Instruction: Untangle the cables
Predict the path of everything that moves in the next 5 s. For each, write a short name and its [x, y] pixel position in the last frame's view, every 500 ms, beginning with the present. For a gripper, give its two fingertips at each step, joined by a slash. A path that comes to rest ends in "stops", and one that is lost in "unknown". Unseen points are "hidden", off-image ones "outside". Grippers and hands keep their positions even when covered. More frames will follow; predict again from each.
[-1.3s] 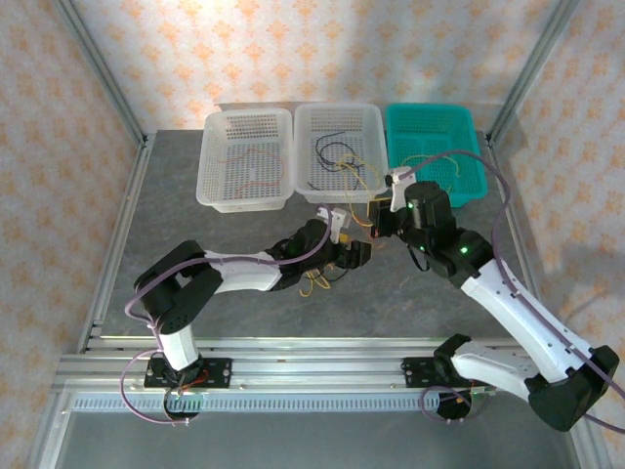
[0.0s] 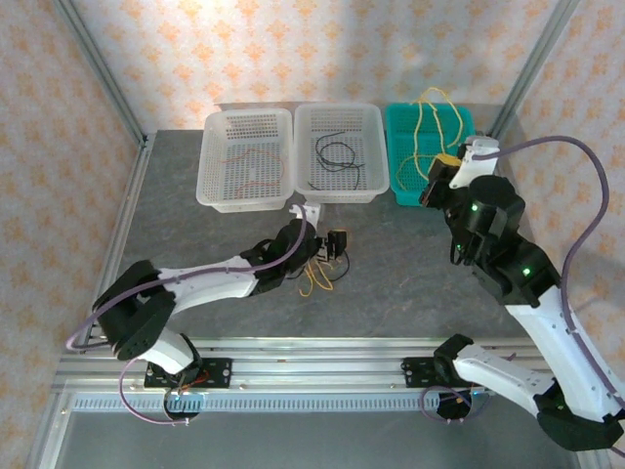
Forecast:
yellow cable: [433, 127] [430, 131] [428, 134] [427, 140] [432, 155] [427, 175] stops
robot's left gripper: [316, 228]/[342, 233] [302, 205]/[335, 211] [336, 189]/[367, 198] [364, 180]/[393, 188] [376, 180]/[403, 185] [372, 189]/[399, 193] [351, 191]/[378, 195] [320, 221]/[347, 224] [298, 229]/[324, 228] [279, 236]/[302, 230] [280, 234]/[302, 227]
robot's right gripper: [441, 157]/[441, 157] [424, 159]/[424, 159] [425, 156]/[425, 156] [434, 161]/[434, 161] [438, 170]/[439, 170] [432, 166]/[442, 172] [422, 165]/[430, 170] [374, 196]/[383, 197] [334, 219]/[347, 216] [314, 230]/[327, 223] [308, 228]/[320, 222]

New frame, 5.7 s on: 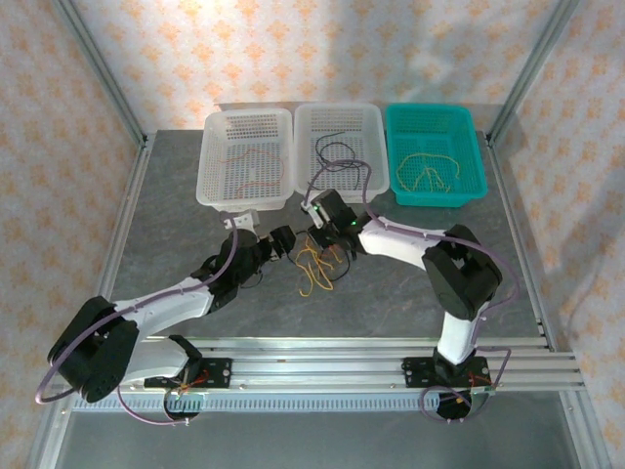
thin orange cable: [325, 248] [325, 248] [322, 245] [322, 238] [321, 231] [322, 220] [321, 213] [322, 214] [324, 216] [327, 218] [317, 207]
black cable: [318, 255] [318, 255] [318, 254] [319, 252] [321, 250] [321, 246] [321, 245] [320, 246] [320, 246] [320, 246] [315, 239]
robot's left gripper: [269, 237]/[290, 229] [257, 241]/[277, 232] [257, 239]/[276, 229] [259, 239]/[278, 229] [259, 229]/[280, 221] [253, 201]/[279, 197] [280, 201]/[302, 207] [303, 207]/[319, 218] [309, 190]/[328, 204] [324, 197]/[327, 200] [312, 187]/[312, 187]
robot's right gripper: [315, 232]/[325, 224] [320, 234]/[330, 226] [321, 241]/[329, 233] [324, 250]/[331, 244] [328, 236]/[328, 236] [338, 204]/[338, 204] [336, 196]/[336, 196] [333, 202]/[333, 202] [330, 207]/[330, 207] [333, 205]/[333, 205] [328, 203]/[338, 197]

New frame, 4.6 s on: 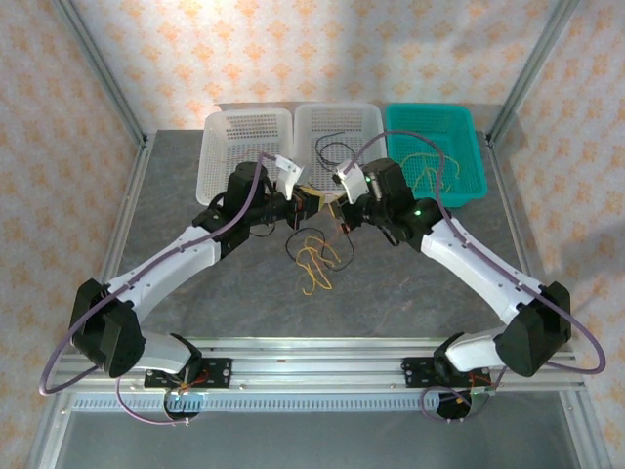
thin orange cable: [327, 218] [315, 204] [303, 189] [288, 171] [268, 142] [249, 146] [234, 157] [228, 163] [236, 169] [238, 171] [239, 173]
black cable: [320, 246] [313, 238] [306, 229] [304, 226] [308, 231] [311, 242] [317, 250] stops
robot's left gripper: [323, 197]/[324, 198] [308, 183]/[308, 183] [298, 165]/[299, 165] [277, 141]/[277, 141] [246, 111]/[246, 111] [233, 109]/[233, 109] [211, 113]/[211, 113] [209, 120]/[209, 120] [228, 138]/[229, 137] [217, 147]/[237, 138] [245, 176]/[266, 171]
robot's right gripper: [333, 204]/[333, 204] [326, 206]/[338, 198] [318, 217]/[328, 212] [322, 221]/[325, 220] [326, 227]/[326, 227] [332, 231]/[344, 227] [336, 224]/[368, 217] [341, 214]/[375, 206] [343, 215]/[378, 208] [348, 217]/[381, 211] [345, 228]/[366, 225]

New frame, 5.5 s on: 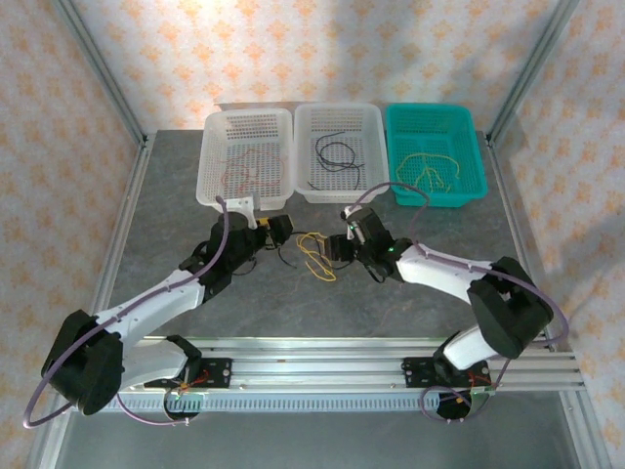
robot's left gripper: [268, 219]/[288, 217] [270, 225]/[289, 223] [271, 226]/[290, 223] [273, 227]/[293, 224] [278, 227]/[298, 225] [279, 227]/[299, 225] [277, 230]/[294, 225] [279, 231]/[295, 226] [280, 230]/[296, 225] [281, 230]/[297, 225] [284, 233]/[301, 228]
robot's right gripper: [329, 244]/[347, 241] [326, 233]/[343, 232] [327, 230]/[338, 230] [335, 230]/[336, 230] [327, 234]/[344, 233] [318, 238]/[336, 234] [321, 241]/[337, 232] [323, 252]/[337, 240] [314, 247]/[326, 237] [319, 245]/[322, 242] [328, 234]/[335, 229]

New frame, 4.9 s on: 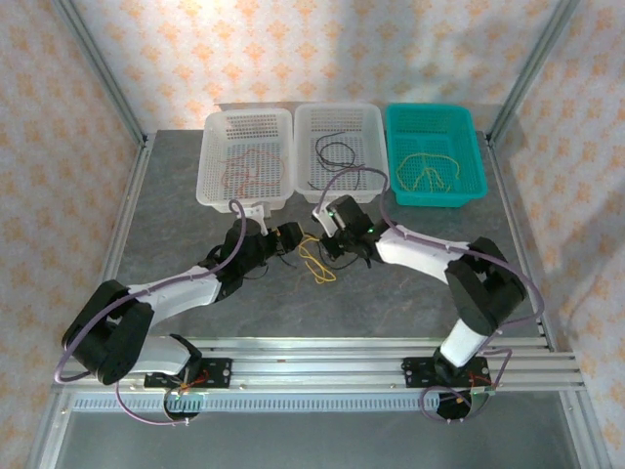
yellow cable: [315, 258] [315, 258] [313, 256] [314, 250] [320, 236] [325, 223] [326, 212] [327, 201] [327, 203] [333, 202] [357, 200]
black cable: [317, 250] [317, 250] [317, 250] [319, 248] [324, 241] [330, 233] [328, 226] [326, 219] [325, 220] [326, 229] [309, 242]
robot's left gripper: [283, 231]/[300, 227] [281, 233]/[297, 228] [268, 241]/[281, 234] [269, 241]/[282, 234] [287, 235]/[304, 228] [301, 234]/[318, 227] [304, 234]/[320, 229] [304, 228]/[321, 230] [325, 217]/[338, 222] [332, 219]/[332, 219] [306, 218]/[306, 218]
robot's right gripper: [326, 240]/[327, 239] [321, 241]/[334, 231] [319, 247]/[330, 237] [324, 247]/[325, 246] [332, 228]/[333, 227] [337, 212]/[338, 212] [341, 203]/[342, 203] [340, 192]/[340, 192] [331, 200]/[331, 200] [348, 196]/[348, 195] [396, 193]/[396, 193]

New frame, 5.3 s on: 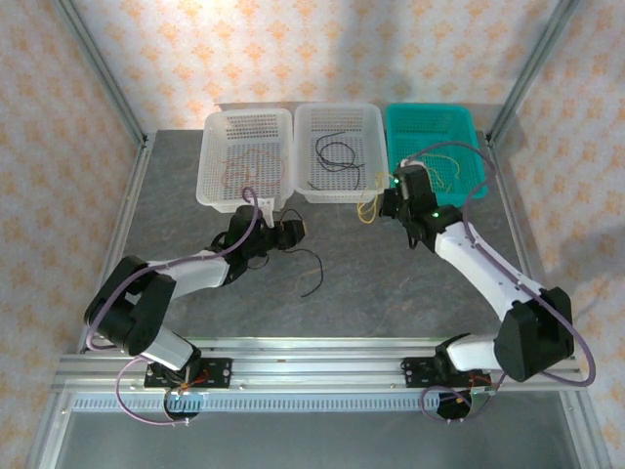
yellow cable: [371, 199] [370, 192] [369, 184] [363, 188] [356, 193] [351, 197] [354, 192] [355, 189] [352, 190] [350, 206] [335, 237]
robot's left gripper: [291, 226]/[304, 225] [273, 210]/[297, 209] [307, 205]/[326, 213] [334, 213]/[349, 219] [336, 203]/[350, 208] [344, 196]/[352, 199] [339, 198]/[339, 198] [297, 199]/[297, 199] [271, 199]/[271, 199] [270, 206]/[270, 206] [271, 200]/[286, 201]
robot's right gripper: [394, 197]/[394, 197] [392, 190]/[393, 190] [384, 176]/[384, 176] [368, 182]/[369, 182] [367, 184]/[368, 183] [362, 187]/[363, 187] [387, 180]/[388, 180] [405, 177]/[405, 177] [423, 182]/[424, 182] [405, 191]/[405, 191] [366, 207]/[367, 207]

